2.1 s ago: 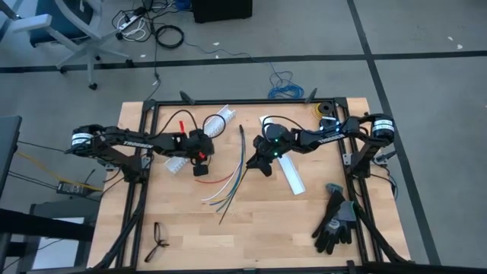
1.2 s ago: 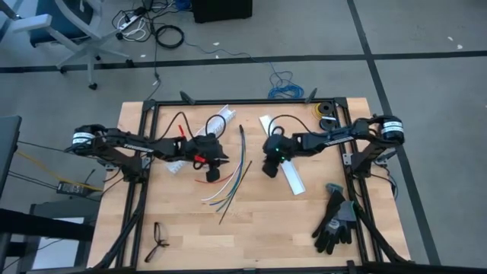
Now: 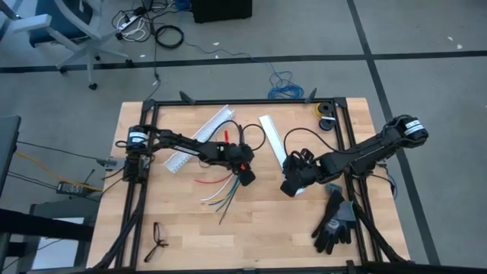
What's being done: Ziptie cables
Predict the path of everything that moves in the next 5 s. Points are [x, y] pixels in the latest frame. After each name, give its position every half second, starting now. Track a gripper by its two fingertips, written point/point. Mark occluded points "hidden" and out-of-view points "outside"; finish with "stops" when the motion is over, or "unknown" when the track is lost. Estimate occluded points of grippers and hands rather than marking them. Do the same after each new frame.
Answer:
black zip tie: [235, 192] [236, 191] [237, 190] [236, 190] [235, 190] [238, 188] [242, 182] [243, 175] stops
robot's left gripper: [249, 165]/[251, 168] [247, 164]/[249, 167] [249, 163]/[251, 166] [246, 162]/[248, 165] [247, 166]/[249, 168] [250, 166]/[250, 166] [264, 159]/[264, 159] [254, 152]/[254, 152] stops
robot's right gripper: [283, 173]/[286, 168] [282, 173]/[285, 169] [282, 173]/[285, 169] [282, 173]/[285, 169] [282, 173]/[285, 169] [282, 172]/[285, 168] [281, 170]/[284, 166] [272, 175]/[274, 172] [261, 160]/[262, 158] [252, 159]/[253, 156] [250, 158]/[250, 155]

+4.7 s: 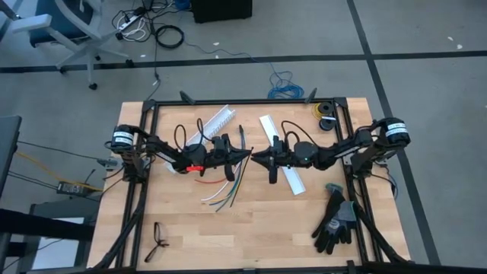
robot's right gripper: [251, 158]/[251, 155] [250, 158]/[250, 155] [250, 157]/[250, 156] [250, 156]/[250, 156] [250, 159]/[250, 159] [250, 159]/[250, 159] [250, 160]/[250, 160] [251, 161]/[251, 161] [251, 162]/[251, 162] [251, 163]/[251, 163] [251, 167]/[251, 167]

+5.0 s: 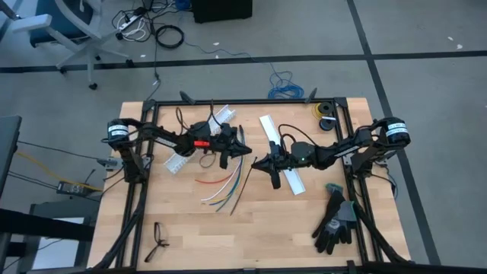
black zip tie: [244, 186] [247, 190] [247, 190] [247, 190] [247, 190] [246, 188] [245, 187] [245, 186] [245, 187] [248, 187] [255, 187]
robot's left gripper: [251, 151]/[251, 151] [244, 158]/[244, 158] [244, 158]/[244, 162] [250, 157]/[250, 164] [255, 158]/[255, 165] [255, 157]/[255, 164] [255, 155]/[256, 162] [255, 154]/[256, 161] [256, 154]/[256, 160] [263, 161]/[263, 163] [262, 163]/[262, 164]

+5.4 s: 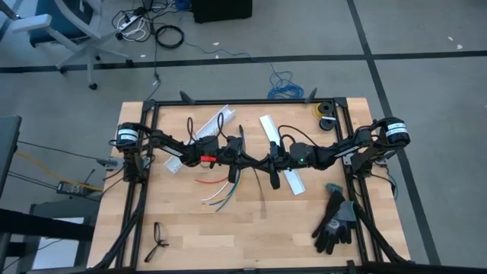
black zip tie: [260, 187] [263, 187] [261, 185] [259, 181] [259, 181] [259, 181] [259, 181] [258, 181] [254, 185] [247, 192] [247, 192]
robot's left gripper: [259, 162]/[258, 163] [259, 160]/[259, 162] [259, 155]/[257, 162] [253, 154]/[251, 161] [252, 151]/[250, 157] [251, 150]/[250, 156] [251, 149]/[250, 154] [251, 151]/[251, 152] [251, 155]/[251, 155] stops

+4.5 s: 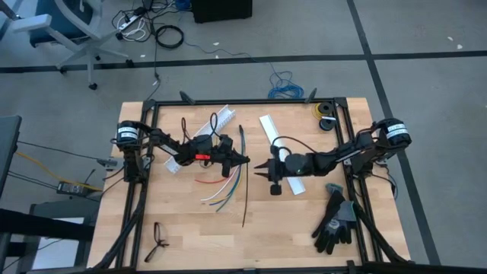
black zip tie: [247, 192] [247, 192] [247, 192] [247, 190] [248, 187] [250, 185] stops
robot's left gripper: [250, 160]/[250, 160] [250, 159]/[250, 159] [249, 159]/[249, 159] [249, 157]/[249, 157] [249, 154]/[249, 154] [250, 152]/[250, 152] [251, 151]/[251, 151] stops
robot's right gripper: [254, 173]/[254, 169] [247, 173]/[246, 171] [247, 178]/[246, 176] [246, 189]/[244, 187] [247, 205]/[246, 203] [246, 205]/[244, 203] [248, 204]/[246, 202] [249, 194]/[247, 192] [250, 206]/[248, 205] stops

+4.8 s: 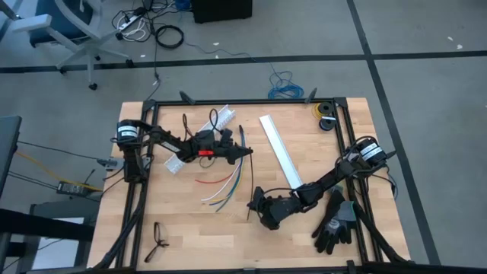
black zip tie: [253, 183] [253, 183] [254, 183] [254, 182] [254, 176] [253, 168] [252, 163] stops
robot's right gripper: [249, 208]/[247, 206] [248, 205]/[247, 203] [250, 212]/[248, 210] [249, 212]/[249, 212] [247, 192]/[247, 192] [246, 177]/[246, 177] [245, 169]/[245, 169] [245, 163]/[245, 163] stops

